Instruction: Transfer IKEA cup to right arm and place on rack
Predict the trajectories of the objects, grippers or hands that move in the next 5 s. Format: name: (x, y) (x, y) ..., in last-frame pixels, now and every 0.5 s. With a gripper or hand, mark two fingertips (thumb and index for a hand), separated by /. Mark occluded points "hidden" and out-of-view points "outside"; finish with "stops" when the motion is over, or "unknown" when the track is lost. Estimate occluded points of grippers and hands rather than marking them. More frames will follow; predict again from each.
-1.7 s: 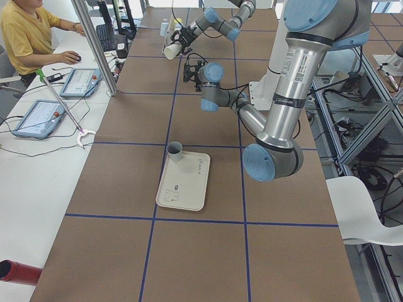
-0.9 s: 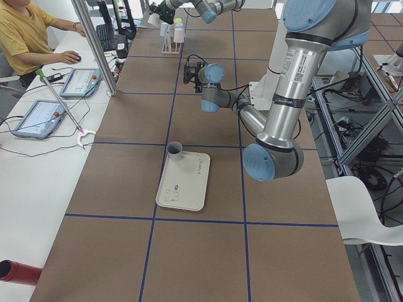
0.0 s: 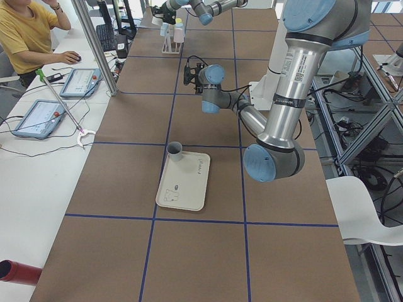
white cup: (157, 20) (159, 22) (160, 24) (161, 26) (161, 29) (161, 33) (161, 36) stops
robot's left gripper: (195, 88)/(196, 71) (195, 88)/(196, 71) (195, 88)/(196, 71) (195, 88)/(196, 71) (195, 88)/(196, 71) (195, 87)/(196, 71) (195, 88)/(196, 71) (195, 88)/(196, 71) (194, 92)/(196, 76) (185, 119)/(191, 103) (169, 149)/(176, 133)
robot's right gripper: (162, 18)/(154, 15) (163, 20)/(155, 18) (164, 20)/(157, 19) (165, 22)/(157, 21) (166, 26)/(158, 25) (167, 26)/(158, 25) (165, 26)/(154, 24) (160, 28)/(148, 22) (164, 40)/(154, 28) (174, 54)/(168, 43) (182, 61)/(176, 52)

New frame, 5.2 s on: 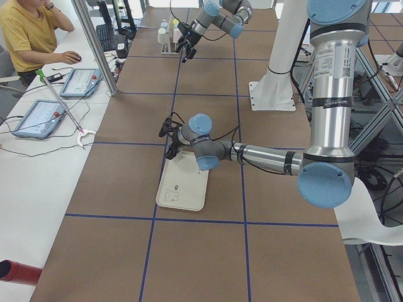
grey cup: (174, 151) (174, 151) (174, 151) (174, 151) (173, 148) (172, 138) (177, 107) (182, 76) (185, 62) (186, 64) (187, 65)
robot's left gripper: (167, 155)/(174, 139) (160, 163)/(167, 147) (164, 160)/(169, 147) (168, 156)/(171, 148) (170, 153)/(170, 153) (169, 144)/(169, 144) (170, 109)/(170, 109) (180, 75)/(180, 75) (186, 69)/(186, 69) (186, 72)/(186, 72) (188, 74)/(188, 73)
robot's right gripper: (183, 62)/(177, 53) (185, 64)/(179, 55) (185, 64)/(179, 55) (185, 64)/(179, 55) (185, 65)/(179, 55) (185, 65)/(179, 55) (185, 69)/(179, 60) (197, 74)/(186, 66) (200, 74)/(188, 66) (199, 73)/(188, 64) (200, 70)/(188, 61)

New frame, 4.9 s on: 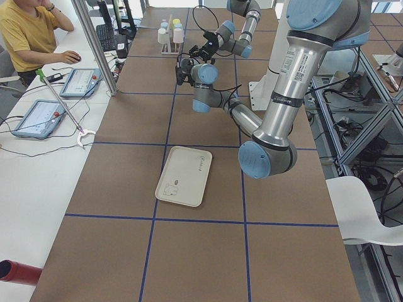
grey cup: (187, 65) (188, 65) (190, 65) (190, 65) (190, 65) (189, 63) (186, 61) (184, 59) (176, 48) (168, 35) (161, 19)
robot's left gripper: (187, 73)/(187, 73) (189, 75)/(189, 74) (191, 73)/(191, 73) (191, 73)/(191, 73) (191, 73)/(191, 72) (191, 72)/(191, 72) (191, 76)/(190, 68) (190, 87)/(191, 71) (184, 101)/(188, 84) (176, 106)/(182, 92) (176, 105)/(181, 90)
robot's right gripper: (200, 71)/(188, 62) (200, 70)/(188, 61) (200, 70)/(188, 61) (199, 71)/(188, 62) (198, 70)/(188, 63) (197, 70)/(188, 63) (197, 70)/(188, 63) (190, 66)/(182, 58) (178, 59)/(172, 51) (173, 37)/(166, 29) (168, 10)/(159, 3)

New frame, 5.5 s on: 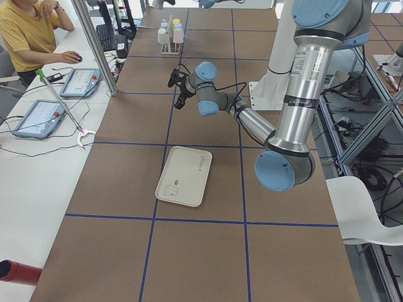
grey cup: (156, 4) (154, 9) (156, 11) (159, 10) (160, 12) (161, 14) (161, 15) (162, 16) (162, 17) (162, 19) (162, 21)
hand on the right: (43, 8)/(42, 14) (45, 8)/(46, 16) (45, 8)/(46, 16) (44, 8)/(46, 16) (44, 8)/(45, 15) (44, 8)/(45, 15) (43, 7)/(44, 14) (43, 6)/(44, 13) (43, 5)/(44, 10) (47, 2)/(44, 2) (48, 2)/(45, 0)
robot's right gripper: (163, 1)/outside (160, 8)/(152, 4) (161, 10)/(153, 7) (163, 7)/(155, 5) (164, 8)/(157, 7) (165, 10)/(157, 9) (165, 11)/(158, 9) (166, 13)/(158, 12) (166, 13)/(159, 12) stops

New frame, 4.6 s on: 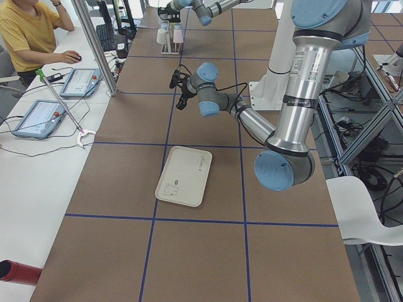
green-handled reacher tool: (64, 106) (64, 106) (64, 106) (64, 106) (64, 106) (64, 106) (64, 106) (64, 106) (64, 106) (64, 105) (57, 94)
hand on the left: (75, 55)/(81, 58) (75, 55)/(81, 58) (75, 55)/(81, 58) (75, 55)/(81, 58) (75, 55)/(81, 58) (75, 55)/(81, 58) (75, 55)/(81, 58) (72, 55)/(79, 57) (55, 53)/(61, 56) (39, 51)/(45, 54) (34, 54)/(38, 57)
hand on the right: (48, 2)/(44, 0) (48, 2)/(45, 0) (48, 2)/(45, 0) (48, 2)/(45, 0) (48, 2)/(45, 0) (48, 2)/(45, 0) (48, 2)/(45, 0) (48, 3)/(44, 1) (44, 13)/(40, 10) (40, 22)/(37, 20) (42, 28)/(41, 29)
robot's left gripper: (177, 106)/(182, 92) (178, 106)/(183, 92) (178, 106)/(183, 92) (178, 106)/(183, 91) (178, 104)/(184, 89) (178, 107)/(184, 93) (159, 135)/(172, 124) (143, 203)/(159, 188) (158, 241)/(172, 220) (165, 243)/(178, 222) (166, 244)/(179, 222)
robot's right gripper: (167, 15)/(159, 15) (167, 15)/(158, 15) (167, 16)/(157, 14) (168, 19)/(157, 14) (175, 25)/(166, 16) (178, 26)/(174, 18) (185, 20)/(183, 13) (192, 10)/(190, 4) (202, 3)/outside stops

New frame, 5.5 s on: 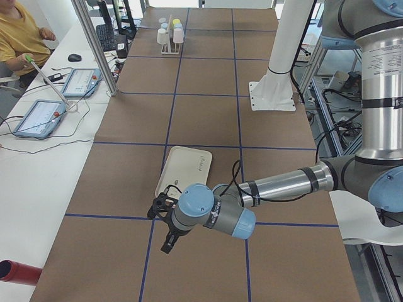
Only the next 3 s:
green-handled reacher tool: (52, 85) (46, 50) (40, 16) (42, 17) (44, 19) (44, 22) (37, 24)
hand on the left: (29, 56)/(32, 60) (36, 50)/(40, 54) (43, 45)/(48, 49) (42, 47)/(47, 51) (41, 49)/(45, 53) (39, 50)/(43, 55) (28, 52)/(32, 56)
hand on the right: (43, 34)/(45, 38) (42, 24)/(42, 22) (42, 15)/(38, 5) (43, 18)/(41, 12) (43, 21)/(45, 19) (43, 25)/(47, 26) (35, 26)/(39, 28)
robot's left gripper: (167, 245)/(179, 223) (174, 228)/(184, 207) (191, 223)/(198, 200) (194, 223)/(198, 200) (191, 220)/(195, 197) (186, 217)/(191, 194) (185, 217)/(191, 194)

